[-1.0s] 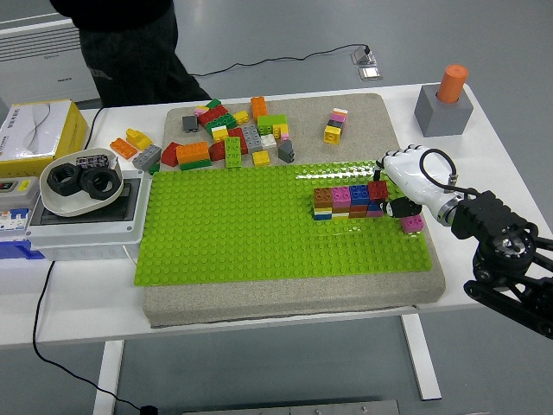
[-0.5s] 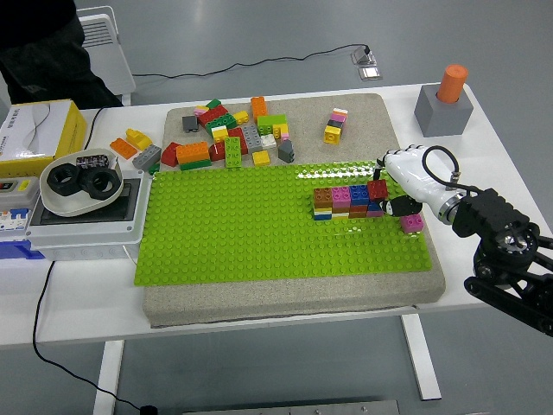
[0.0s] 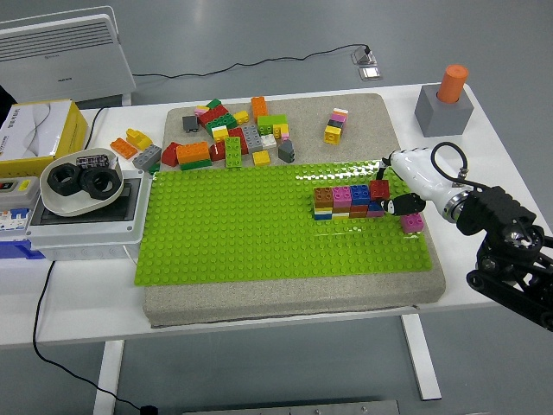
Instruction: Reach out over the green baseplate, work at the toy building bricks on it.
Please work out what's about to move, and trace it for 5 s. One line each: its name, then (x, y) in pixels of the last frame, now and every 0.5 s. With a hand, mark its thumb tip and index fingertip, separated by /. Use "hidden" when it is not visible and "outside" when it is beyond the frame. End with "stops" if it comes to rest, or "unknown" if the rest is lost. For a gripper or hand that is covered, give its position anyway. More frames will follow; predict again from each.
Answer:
white and black robot hand: (380, 202)/(378, 180) (379, 205)/(378, 182) (378, 207)/(377, 185) (377, 206)/(376, 184) (376, 205)/(372, 179) (375, 206)/(371, 176) (374, 201)/(378, 163) (369, 206)/(390, 174) (364, 216)/(386, 187) (360, 218)/(380, 190) (359, 217)/(377, 188)

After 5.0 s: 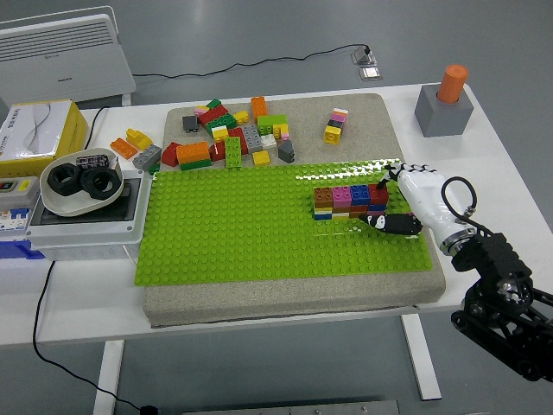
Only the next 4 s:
white and black robot hand: (359, 217)/(378, 188) (359, 220)/(376, 189) (359, 222)/(376, 190) (360, 215)/(377, 184) (363, 193)/(380, 163) (423, 132)/(443, 106) (519, 90)/(509, 108) (540, 100)/(515, 127) (532, 112)/(503, 143)

